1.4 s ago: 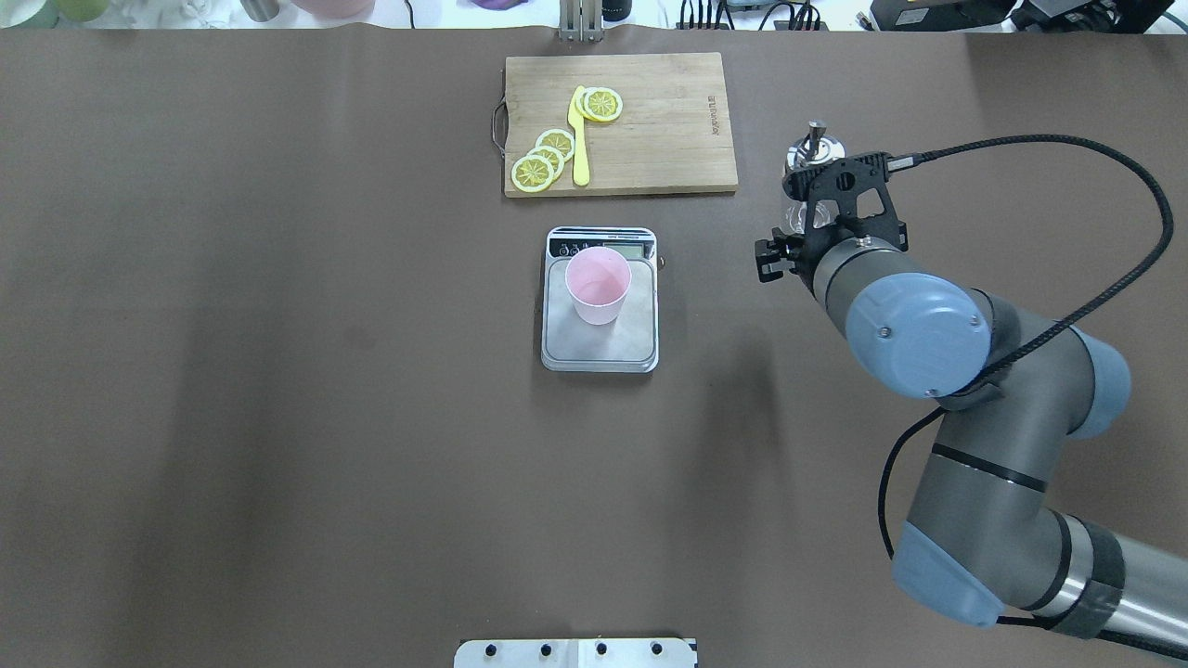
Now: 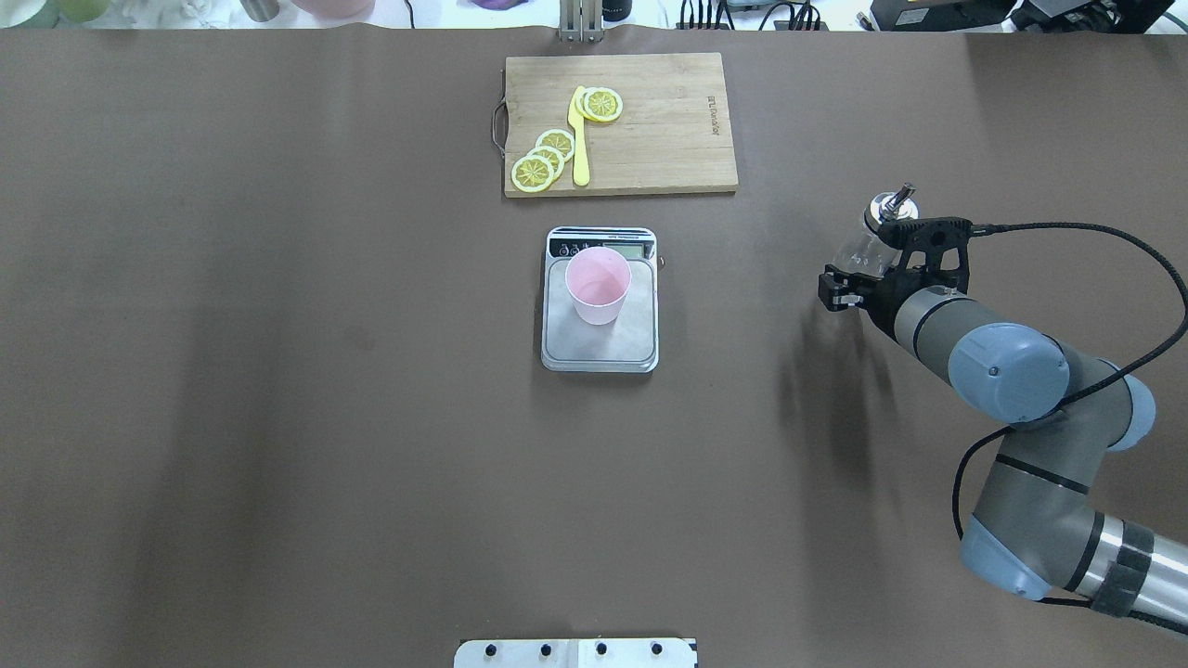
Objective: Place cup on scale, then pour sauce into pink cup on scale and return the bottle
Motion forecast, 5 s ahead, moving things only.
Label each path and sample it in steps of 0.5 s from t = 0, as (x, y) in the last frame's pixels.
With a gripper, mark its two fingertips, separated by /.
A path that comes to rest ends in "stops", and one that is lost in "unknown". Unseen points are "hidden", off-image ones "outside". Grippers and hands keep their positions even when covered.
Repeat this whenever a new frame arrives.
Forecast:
robot's right gripper: (828, 270)/(874, 266) (835, 271)/(881, 267) (837, 274)/(883, 270) (836, 275)/(882, 271) (832, 273)/(878, 270) (831, 274)/(877, 271) (831, 277)/(877, 274) (826, 277)/(893, 272) (826, 276)/(893, 271) (844, 296)/(912, 290) (912, 327)/(985, 319)

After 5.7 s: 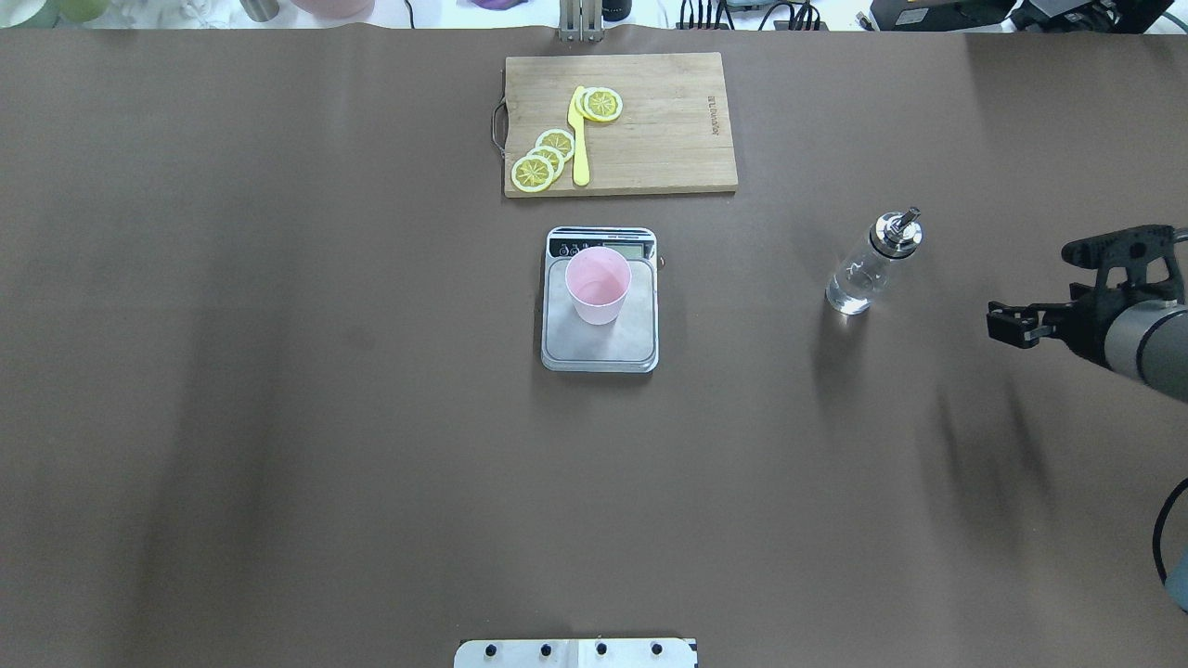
robot's right gripper: (995, 307)/(1071, 290) (1127, 234)/outside outside outside outside outside outside outside stops

